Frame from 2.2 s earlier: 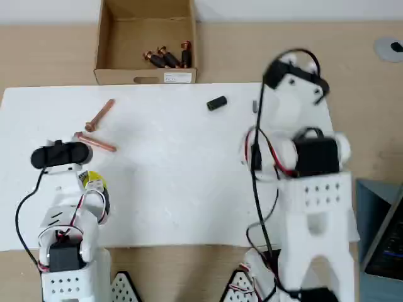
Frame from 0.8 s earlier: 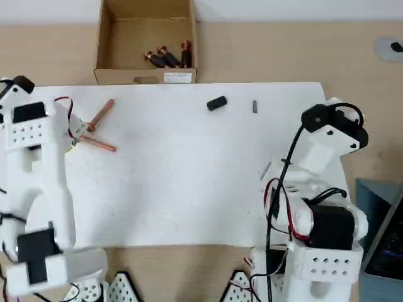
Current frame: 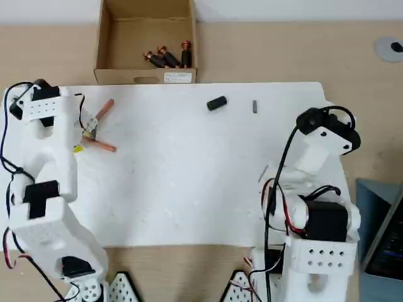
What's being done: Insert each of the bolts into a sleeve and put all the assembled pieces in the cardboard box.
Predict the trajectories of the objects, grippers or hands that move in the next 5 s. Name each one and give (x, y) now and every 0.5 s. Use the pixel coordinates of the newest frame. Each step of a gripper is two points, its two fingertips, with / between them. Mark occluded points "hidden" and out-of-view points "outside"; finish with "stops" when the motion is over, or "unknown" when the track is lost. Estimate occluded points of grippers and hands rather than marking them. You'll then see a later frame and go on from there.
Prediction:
copper bolt: (95, 142) (93, 145) (94, 144) (104, 151) (111, 149) (134, 153) (155, 162) (162, 165) (166, 166) (169, 171) (172, 177)
black sleeve: hidden hidden (286, 166) (285, 162) (267, 155) (222, 175) (193, 193) (185, 197) (183, 197) hidden hidden
left gripper: (67, 142)/(78, 150) (79, 134)/(83, 145) (84, 133)/(84, 142) (94, 137)/(101, 135) (105, 142)/(113, 139) (124, 144)/(134, 140) (143, 154)/(155, 150) (151, 156)/(163, 152) (155, 156)/(167, 152) (157, 161)/(169, 156) (159, 166)/(172, 162)
right gripper: (282, 172)/(293, 163) (282, 172)/(293, 163) (281, 171)/(292, 161) (280, 167)/(290, 157) (263, 160)/(274, 150) (216, 179)/(230, 171) (188, 198)/(200, 188) (180, 202)/(193, 192) stops

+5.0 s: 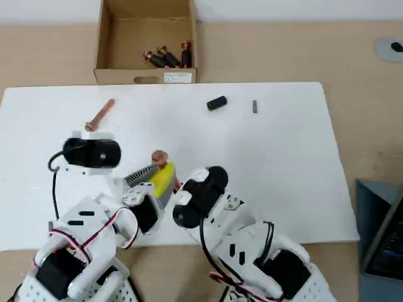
copper bolt: (172, 177) (182, 193) (185, 197) (201, 194) (227, 175) (230, 165) hidden hidden hidden hidden hidden
left gripper: (159, 166)/(172, 162) (168, 181)/(181, 179) (159, 174)/(177, 174) (131, 165)/(149, 166) (95, 171)/(102, 172) (89, 181)/(95, 181) stops
right gripper: (179, 202)/(191, 191) (179, 202)/(192, 191) (179, 201)/(192, 191) (192, 195)/(205, 185) (218, 176)/(233, 168) (208, 130)/(222, 123) (179, 55)/(192, 49) (168, 48)/(179, 42) (164, 60)/(176, 49) (165, 56)/(183, 37) (174, 57)/(193, 41)

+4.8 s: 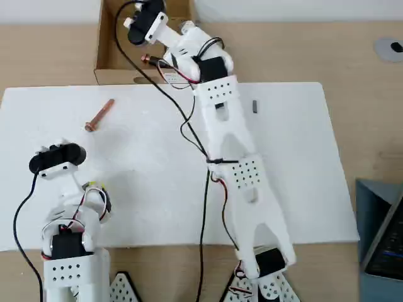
black sleeve: (217, 103) (217, 103) (217, 103) (217, 103) (217, 103) (217, 103) (217, 103) (218, 105) (223, 111) (225, 114) (227, 117)
right gripper: (168, 52)/(186, 33) (183, 65)/(203, 52) (200, 78)/(223, 70) (214, 89)/(237, 83) (214, 98)/(236, 92) (214, 105)/(235, 98) (213, 108)/(231, 98) (215, 110)/(230, 100) (220, 116)/(232, 106) (223, 120)/(232, 108) (224, 123)/(232, 111)

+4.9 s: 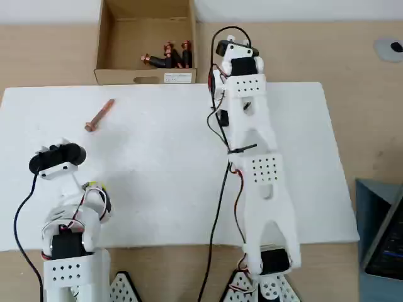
copper bolt: (100, 115) (100, 115) (100, 115) (100, 115) (100, 115) (100, 115) (100, 115) (100, 115) (101, 115) (103, 114) (90, 99)
black sleeve: (227, 117) (219, 106) (208, 90) hidden hidden (285, 177) stops
left gripper: (89, 183)/(96, 183) (89, 183)/(96, 183) (89, 183)/(96, 183) (87, 173)/(94, 173) (82, 149)/(90, 149) (77, 124)/(86, 124) (78, 117)/(89, 119) (80, 113)/(93, 118) (92, 116)/(103, 120) (97, 120)/(106, 122) (86, 105)/(94, 106)
right gripper: (225, 123)/(232, 111) (217, 112)/(225, 100) (216, 96)/(224, 84) (237, 109)/(247, 98) (257, 142)/(267, 132) (276, 175)/(288, 166) (278, 180)/(292, 176) (276, 177)/(292, 179) stops

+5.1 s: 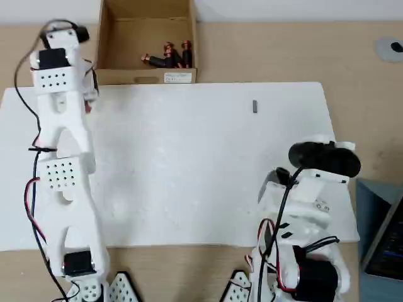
copper bolt: (87, 95) (74, 105) (62, 115) (62, 126) (66, 138) (70, 145) (72, 147) (74, 149) stops
left gripper: (82, 101)/(91, 102) (76, 107)/(81, 111) (70, 113)/(70, 121) (71, 123)/(71, 132) (75, 134)/(74, 143) (72, 135)/(73, 144) (65, 130)/(68, 138) (62, 130)/(68, 136) (65, 136)/(74, 141) (69, 142)/(80, 146) (77, 144)/(85, 150)

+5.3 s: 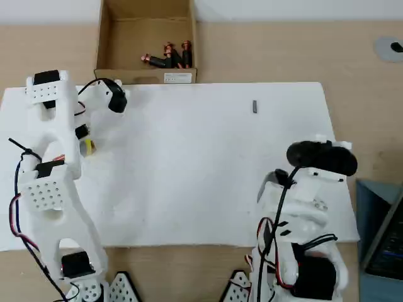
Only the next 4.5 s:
copper bolt: (74, 153) (72, 142) (93, 133) (112, 139) (118, 150) (139, 154) (146, 163) (153, 172) (159, 179) (180, 188)
black sleeve: (283, 179) (272, 173) (265, 174) (257, 173) (242, 169) (191, 184) hidden hidden hidden hidden
left gripper: (82, 145)/(89, 153) (80, 131)/(86, 138) (100, 121)/(107, 127) (114, 126)/(123, 129) (113, 137)/(125, 135) (124, 145)/(137, 140) (130, 156)/(144, 150) (136, 166)/(150, 161) (145, 176)/(160, 171) (145, 172)/(167, 170)
right gripper: (275, 178)/(291, 180) (263, 173)/(280, 174) (257, 174)/(273, 173) (249, 173)/(265, 171) (234, 170)/(250, 165) (184, 188)/(198, 179) (181, 190)/(194, 180) (178, 192)/(190, 181) stops

